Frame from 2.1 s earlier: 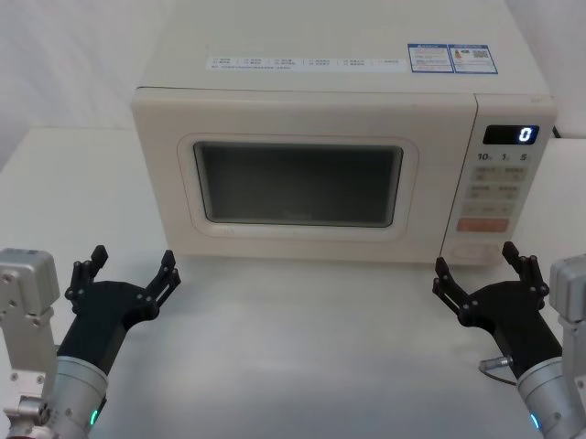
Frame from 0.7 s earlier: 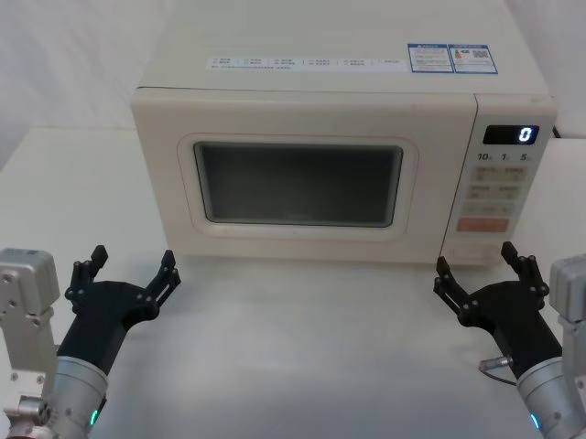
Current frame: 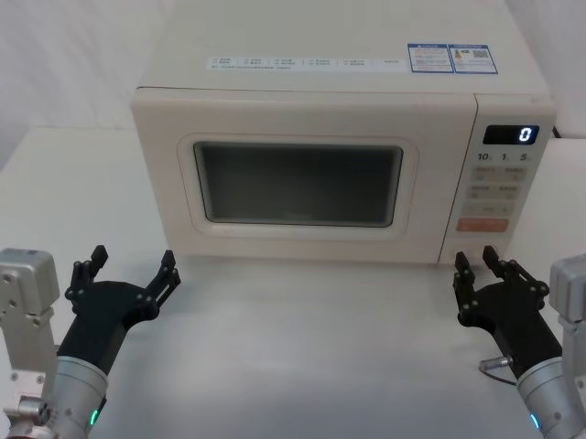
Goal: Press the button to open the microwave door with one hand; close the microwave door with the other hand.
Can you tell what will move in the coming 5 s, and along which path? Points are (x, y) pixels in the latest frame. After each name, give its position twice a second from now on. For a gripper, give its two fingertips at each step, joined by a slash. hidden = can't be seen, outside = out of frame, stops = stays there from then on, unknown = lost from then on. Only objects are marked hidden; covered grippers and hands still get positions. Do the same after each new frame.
cream microwave door with window: (305, 172) (305, 172) (305, 172) (305, 172) (305, 172) (305, 172) (305, 172) (305, 172) (290, 225) (232, 270) (185, 291)
right gripper: (461, 255)/(488, 249) (470, 255)/(483, 253) (473, 255)/(482, 254) (478, 257)/(486, 256) (466, 253)/(473, 252) (465, 251)/(472, 250) (464, 248)/(472, 248) (463, 245)/(471, 245) (459, 244)/(467, 244) (462, 248)/(470, 248) (466, 253)/(474, 253)

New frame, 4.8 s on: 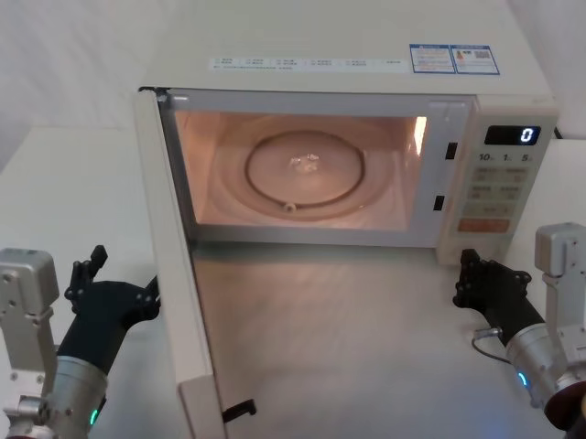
left gripper: (102, 249)/(168, 253) (102, 249)/(168, 253) (102, 249)/(168, 253) (102, 249)/(168, 253) (102, 249)/(168, 253) (102, 249)/(168, 253) (102, 249)/(168, 253) (110, 250)/(159, 254) (119, 252)/(149, 254) (128, 253)/(139, 254) (128, 239)/(136, 241)
right gripper: (465, 252)/(472, 252) (469, 256)/(477, 256) (488, 251)/(496, 250) (501, 234)/(509, 233) (497, 228)/(512, 224) (494, 232)/(536, 223) (505, 235)/(572, 225) stops

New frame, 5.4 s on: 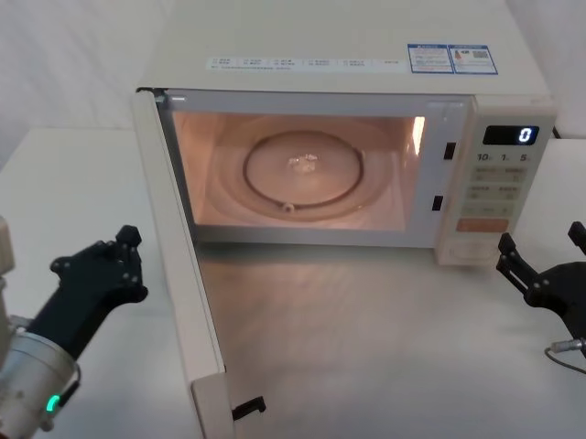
cream microwave door with window: (188, 291) (188, 291) (188, 291) (223, 288) (263, 262) (282, 242) (296, 223) (303, 209) (305, 199) (306, 193) (306, 190)
left gripper: (126, 228)/(136, 230) (115, 229)/(124, 233) (130, 230)/(138, 236) (173, 229)/(181, 239) (234, 213)/(242, 221) (262, 195)/(270, 202) (286, 181)/(294, 187) (303, 169)/(311, 175) (321, 159)/(329, 163) (349, 156)/(356, 160) (358, 149)/(365, 154)

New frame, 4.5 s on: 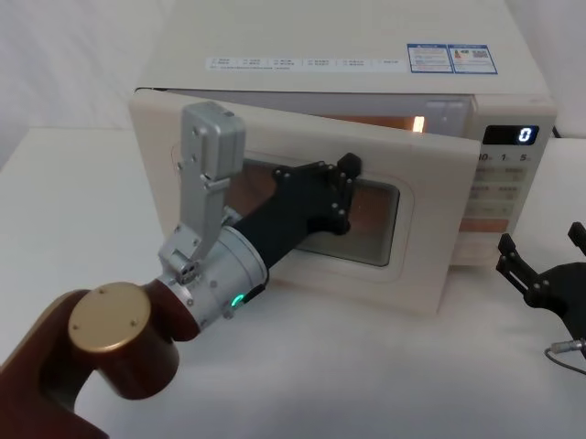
cream microwave door with window: (306, 193) (306, 189) (307, 184) (306, 178) (306, 175) stops
left gripper: (351, 155)/(358, 160) (358, 149)/(365, 153) (359, 138)/(367, 142) (354, 132)/(362, 136) (353, 130)/(361, 133) (350, 123)/(357, 127) (349, 131)/(357, 135) (351, 176)/(359, 180) (291, 213)/(300, 218) (211, 215)/(219, 218) (136, 218)/(145, 220)

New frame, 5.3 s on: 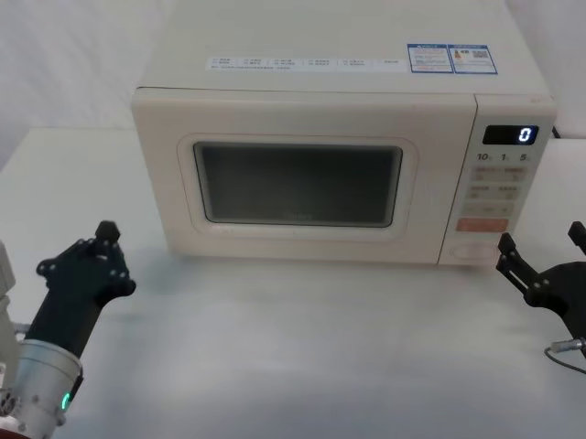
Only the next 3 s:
left gripper: (104, 223)/(114, 224) (97, 244)/(112, 245) (85, 252)/(128, 254) (84, 247)/(145, 252) (95, 246)/(158, 255) stops

